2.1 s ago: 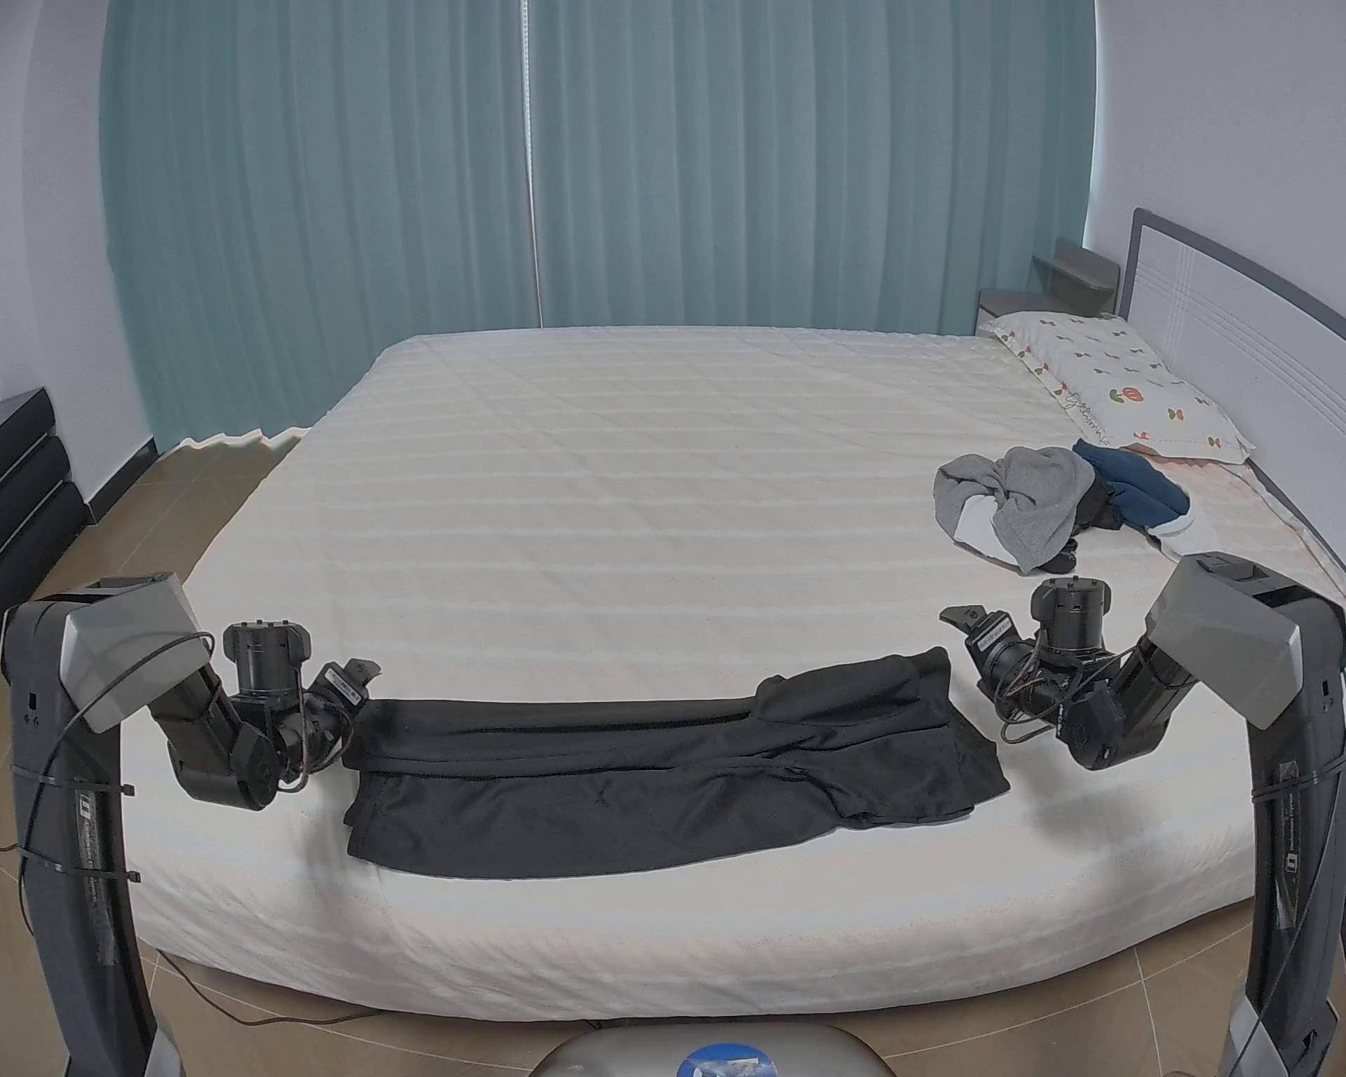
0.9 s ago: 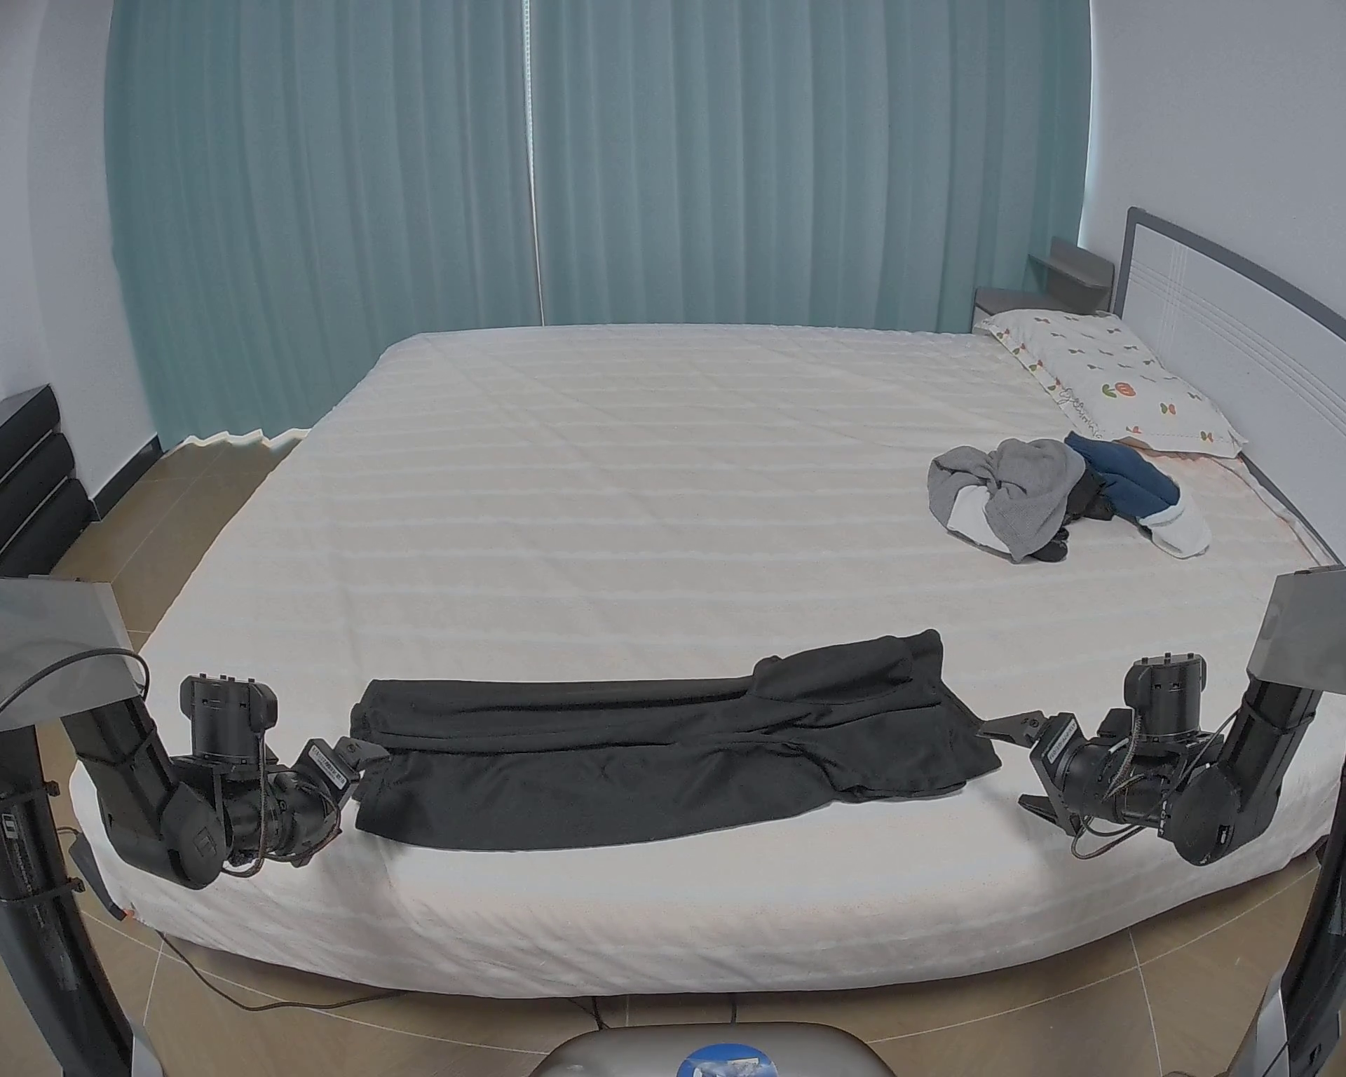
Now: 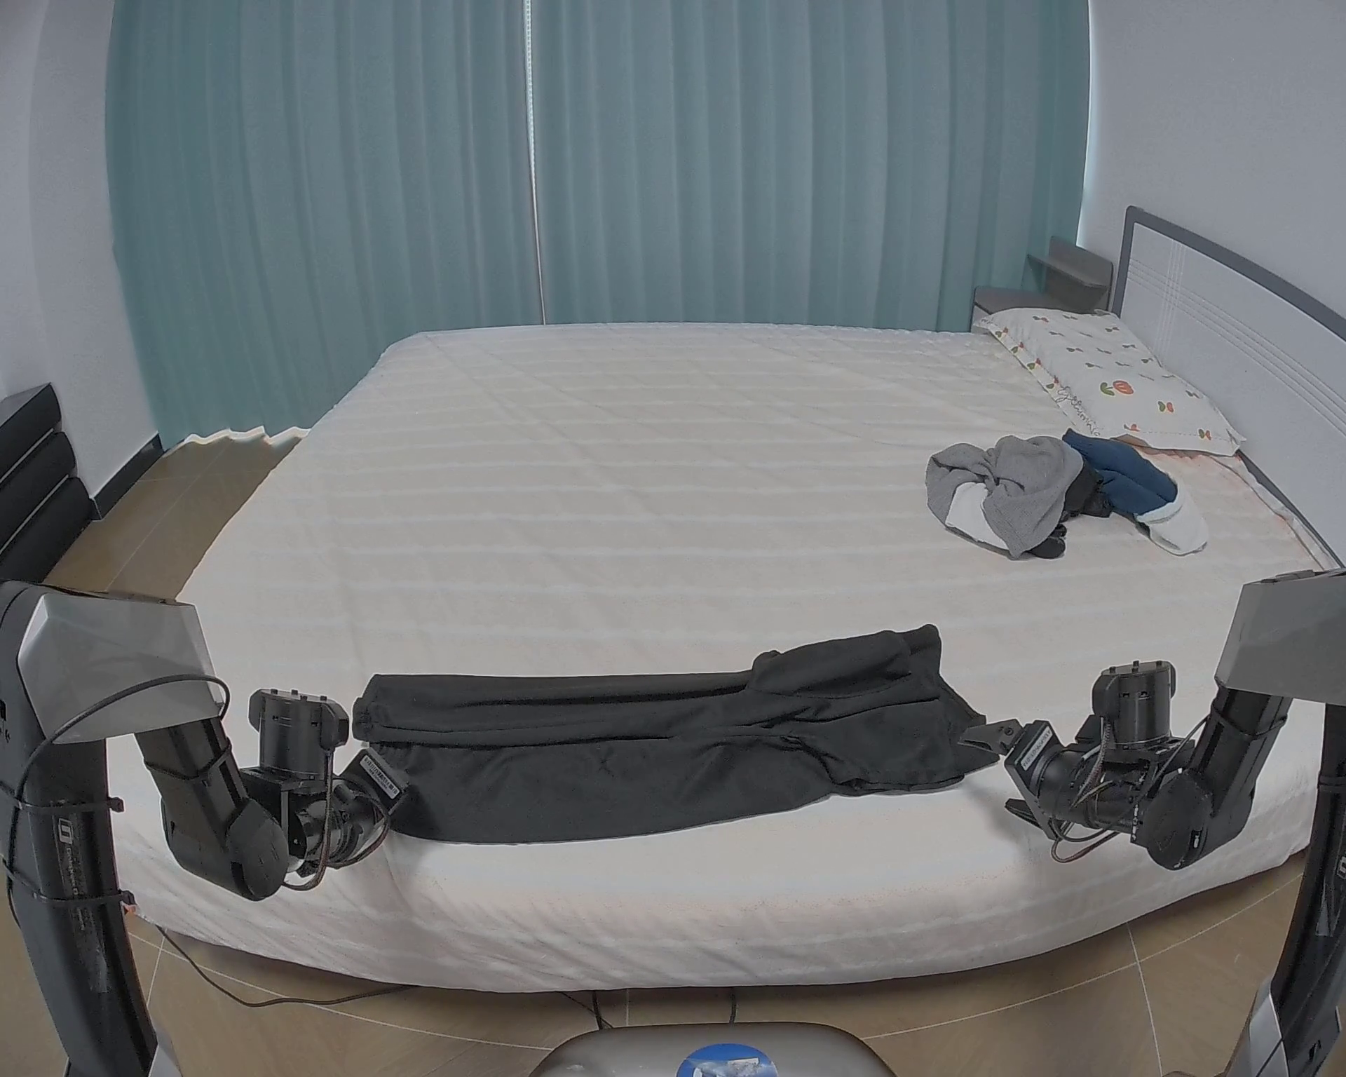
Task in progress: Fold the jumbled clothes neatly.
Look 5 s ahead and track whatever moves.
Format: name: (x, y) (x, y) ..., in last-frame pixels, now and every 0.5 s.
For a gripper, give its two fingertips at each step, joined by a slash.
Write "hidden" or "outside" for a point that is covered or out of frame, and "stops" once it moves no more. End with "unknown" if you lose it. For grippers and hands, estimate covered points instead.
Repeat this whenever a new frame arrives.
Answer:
robot's left gripper: (377, 812)/(405, 780) (380, 784)/(383, 780) (379, 788)/(382, 784) (367, 783)/(370, 779) (344, 792)/(347, 788) (308, 812)/(363, 753) (316, 737)/(374, 687) (349, 725)/(419, 709) (390, 722)/(403, 720) (386, 710)/(392, 709) (387, 700)/(393, 699)
robot's right gripper: (968, 728)/(1010, 793) (938, 718)/(985, 778) (938, 738)/(941, 741) (949, 755)/(952, 759) (947, 788)/(951, 791) (945, 759)/(1001, 815) (987, 732)/(1029, 797) (977, 753)/(1019, 816) (972, 761)/(1014, 822) stops

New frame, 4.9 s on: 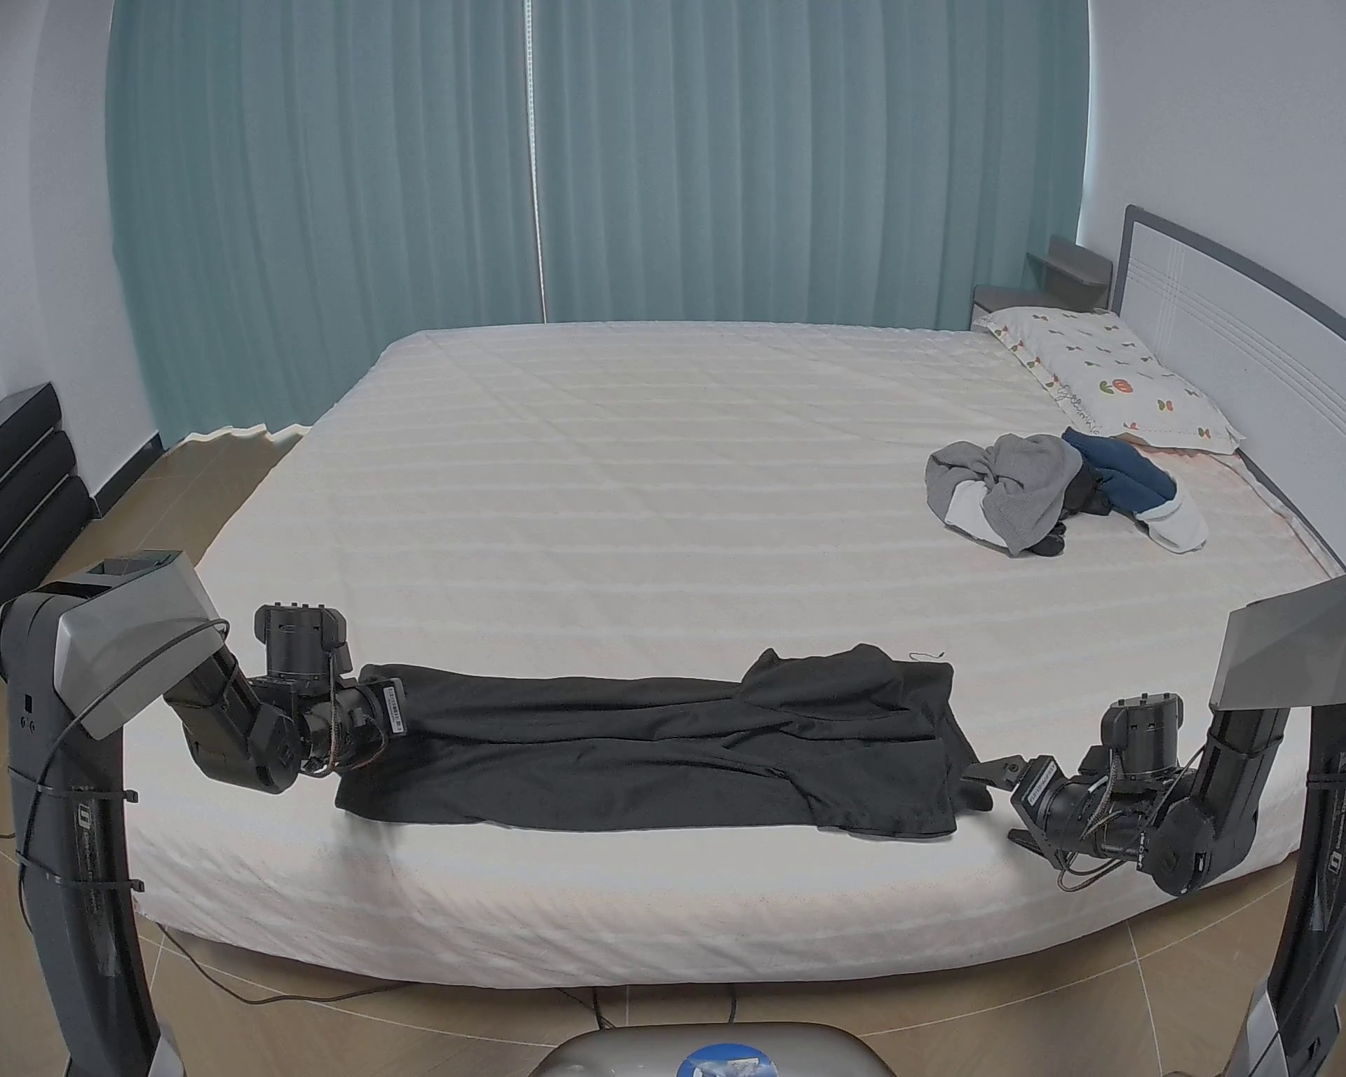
black trousers: (677, 747) (675, 721) (646, 719) (617, 721) (590, 726) (564, 733) (552, 736) (554, 736) (602, 736) (681, 736) (713, 745)
robot's left gripper: (387, 704)/(393, 703) (401, 671)/(406, 669) (426, 677)/(433, 675) (494, 643)/(501, 639) (586, 629)/(593, 625) (620, 663)/(665, 637) (592, 653)/(671, 588) (457, 670)/(514, 590) (388, 709)/(431, 628) (349, 737)/(384, 656) (350, 743)/(384, 663)
robot's right gripper: (970, 765)/(1012, 825) (970, 765)/(1012, 825) (970, 767)/(1012, 827) (970, 767)/(1012, 827) (970, 767)/(1012, 827) (970, 768)/(1012, 828) (969, 767)/(1011, 827) (923, 732)/(973, 789) (782, 623)/(851, 683) (670, 649)/(755, 683) (656, 660)/(738, 688)

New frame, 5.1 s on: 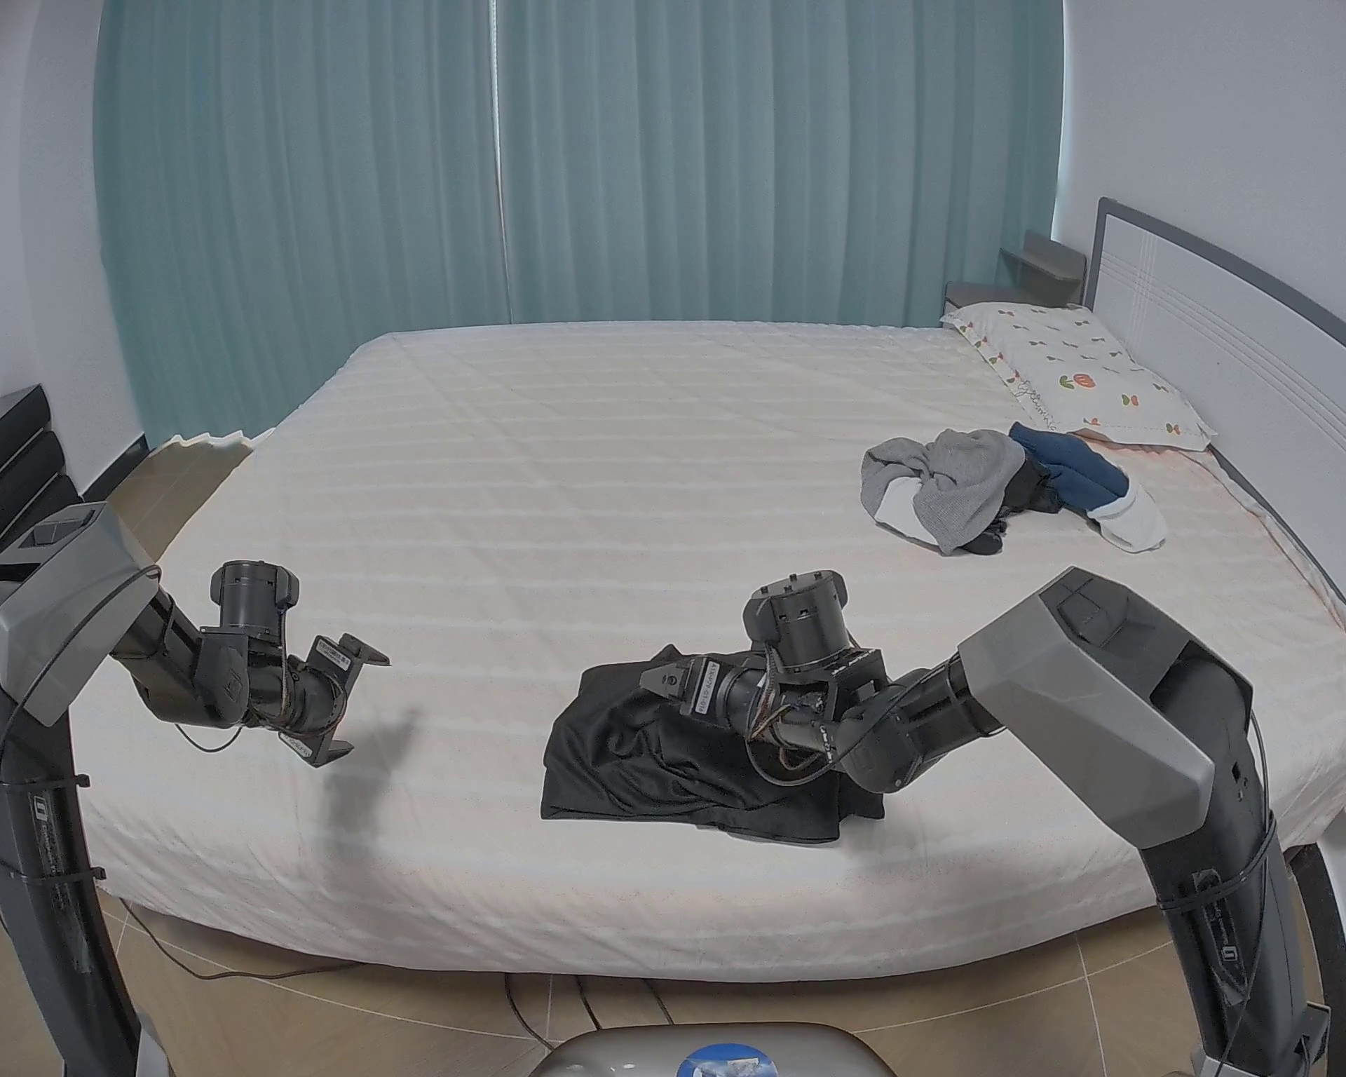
robot's right gripper: (652, 665)/(734, 693) (675, 696)/(690, 700) (745, 679)/(749, 680) (837, 692)/(841, 694) (873, 731)/(877, 732) (834, 691)/(909, 722) (769, 610)/(843, 647) (764, 620)/(838, 655) (795, 654)/(809, 660) (849, 635)/(852, 637) (888, 654)/(891, 656)

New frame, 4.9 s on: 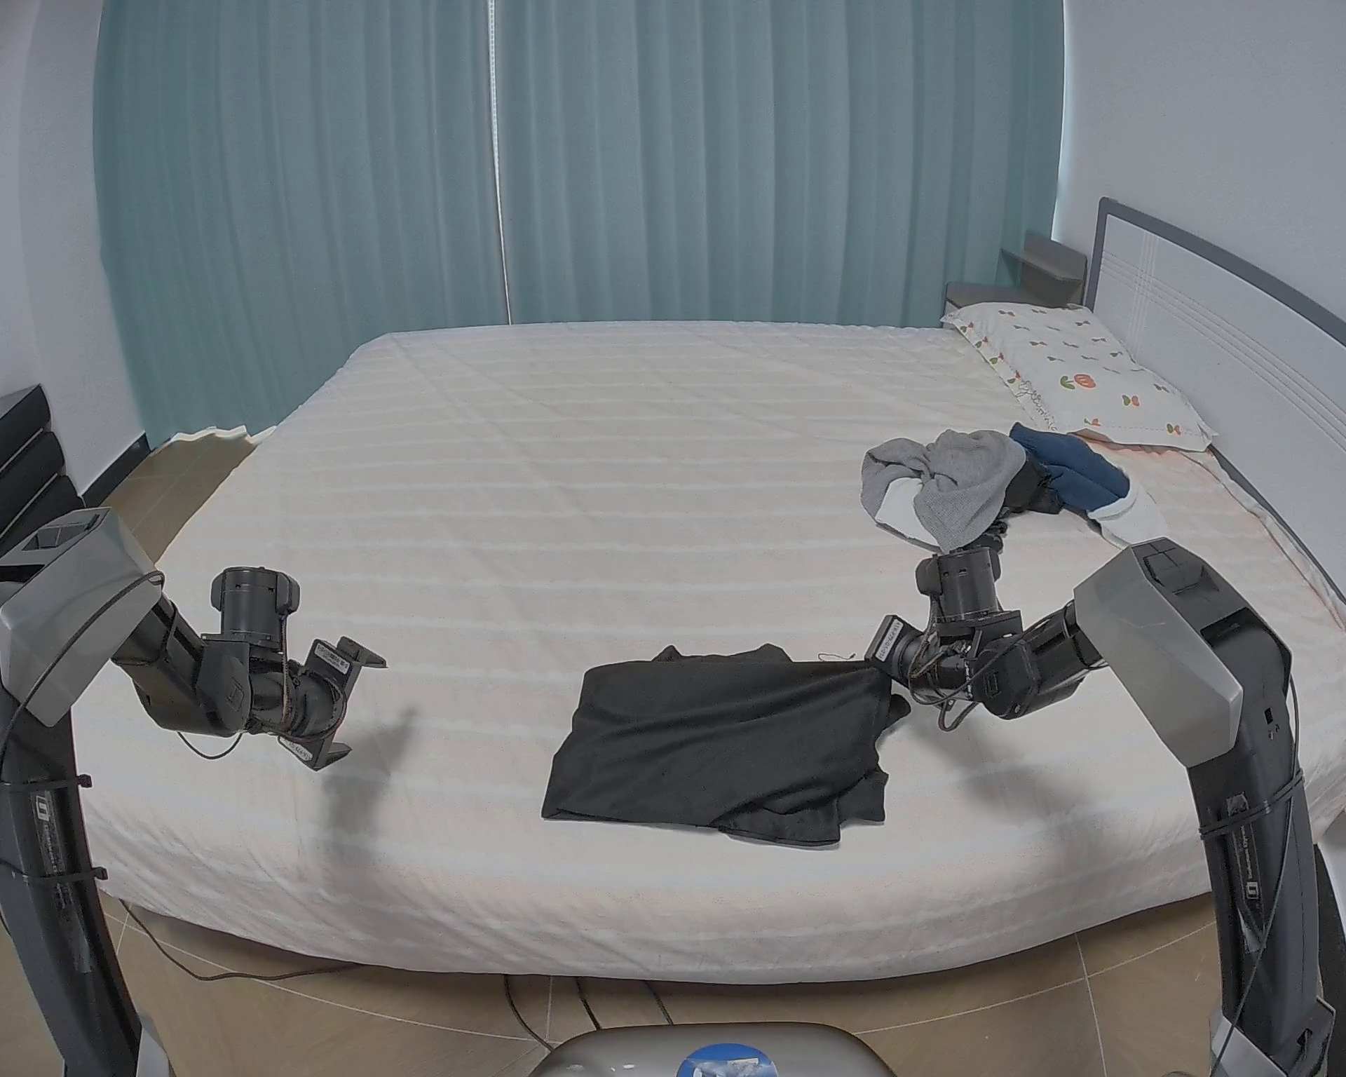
black trousers: (726, 745) (726, 745) (726, 745) (726, 745) (726, 745) (727, 746) (728, 747) (728, 747) (729, 763) (730, 786) (730, 791)
robot's right gripper: (883, 651)/(886, 653) (873, 644)/(903, 667) (858, 672)/(925, 712) (820, 726)/(891, 744) (820, 751)/(894, 754) (850, 749)/(863, 750) (868, 740)/(872, 741) (866, 762)/(902, 766) (855, 693)/(926, 718) (851, 684)/(919, 717) (890, 710)/(894, 712)

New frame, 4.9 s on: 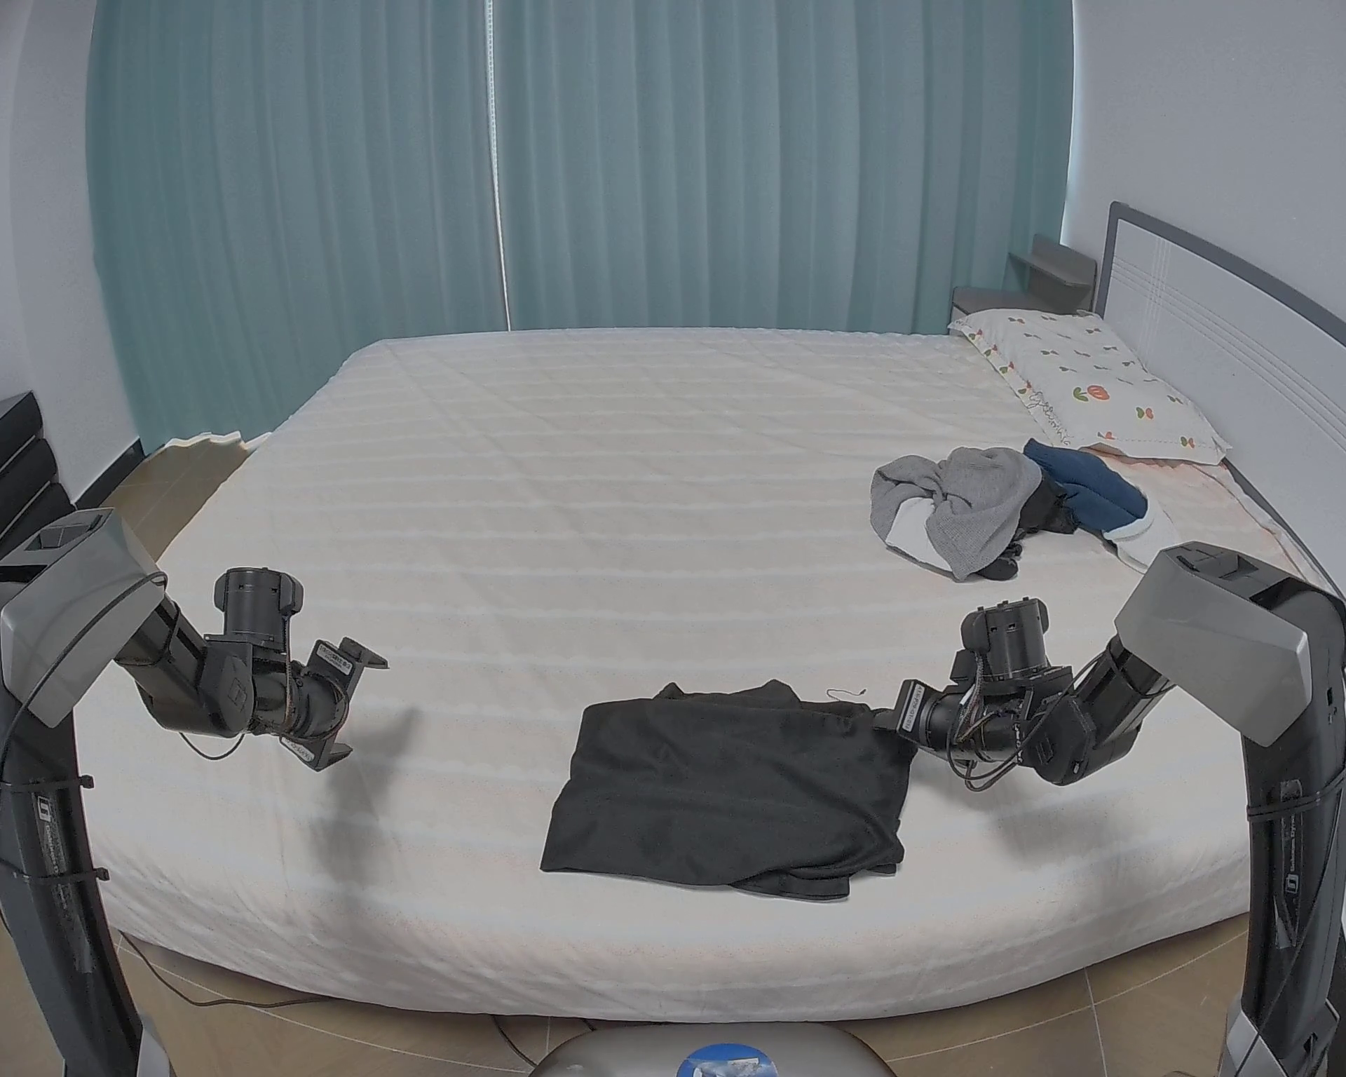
black trousers: (730, 791) (732, 791) (692, 792) (650, 793) (644, 804) (644, 804) (639, 802) (635, 801) stops
robot's left gripper: (349, 747)/(383, 667) (350, 747)/(384, 667) (364, 752)/(401, 671) (413, 750)/(464, 676) (475, 705)/(538, 649) (491, 722)/(547, 675) (499, 709)/(503, 706) (495, 707)/(499, 703) (482, 704)/(486, 701) (468, 705)/(477, 696) (444, 728)/(503, 670)
robot's right gripper: (882, 711)/(895, 717) (891, 709)/(901, 715) (869, 689)/(929, 739) (855, 687)/(912, 740) (810, 691)/(875, 740) (801, 685)/(866, 733) (797, 684)/(862, 731) (768, 689)/(829, 728) (790, 671)/(795, 674) (782, 666)/(787, 669) (765, 656)/(836, 692)

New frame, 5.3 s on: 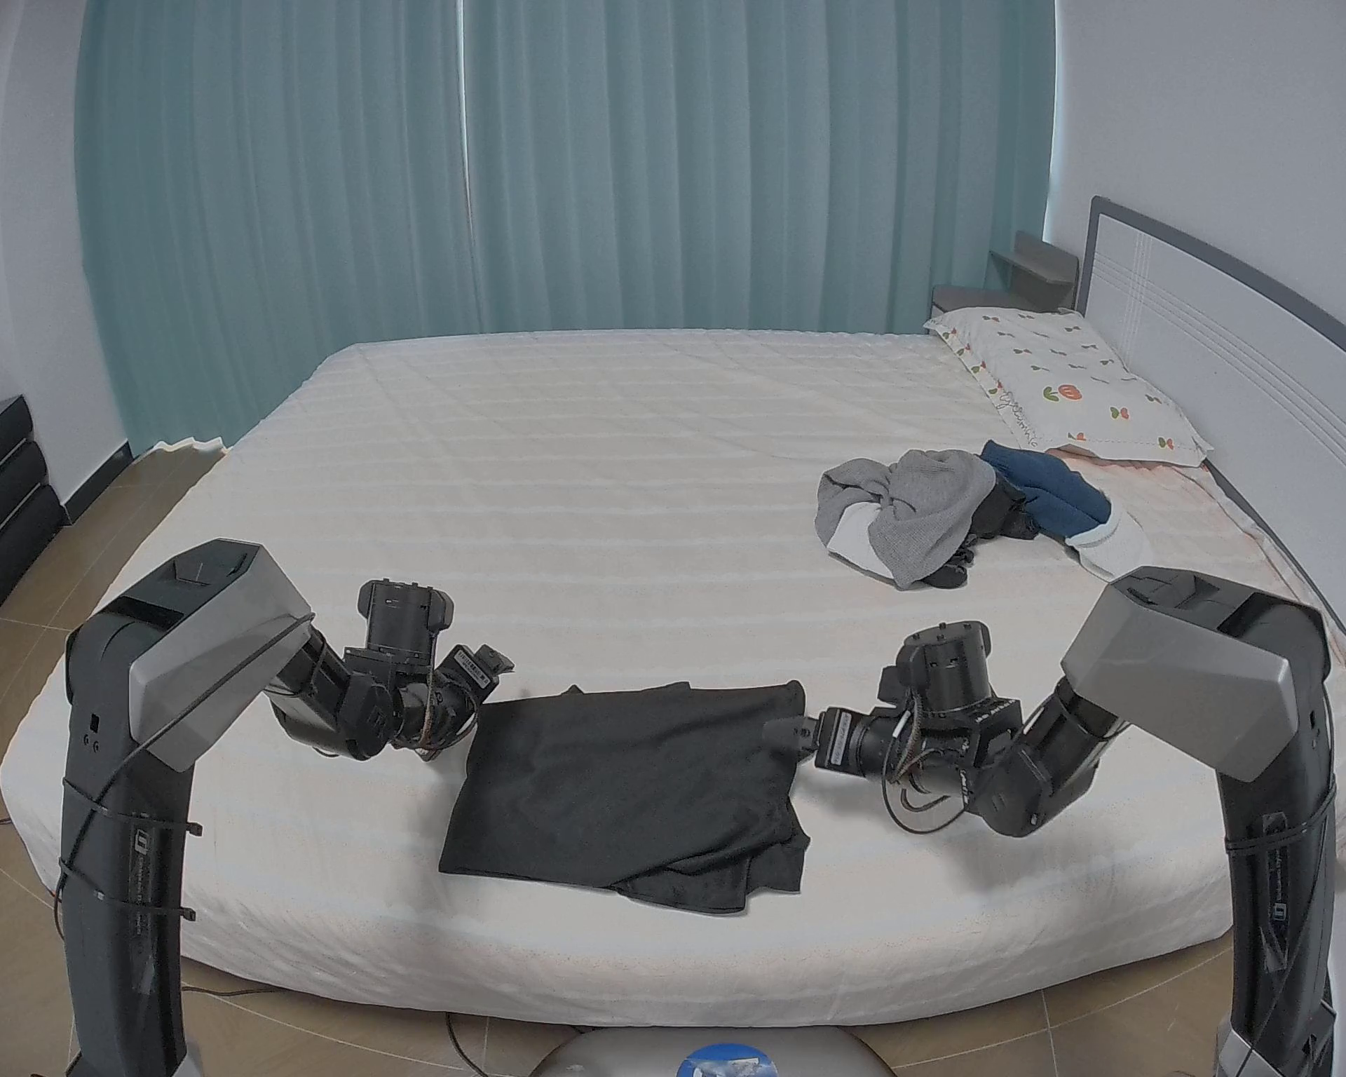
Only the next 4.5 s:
robot's left gripper: (454, 732)/(509, 669) (458, 753)/(517, 692) (458, 748)/(516, 687) (455, 742)/(513, 681) (454, 747)/(517, 690) (458, 750)/(521, 693) (459, 747)/(521, 690) (476, 720)/(514, 685) (487, 685)/(490, 681) (487, 695)/(491, 692)
robot's right gripper: (771, 716)/(845, 736) (734, 783)/(811, 779) (765, 812)/(770, 812) (765, 776)/(769, 776) (775, 773)/(779, 773) (752, 770)/(818, 768) (728, 789)/(812, 786) (733, 718)/(813, 738) (748, 664)/(823, 695) (792, 670)/(796, 672)

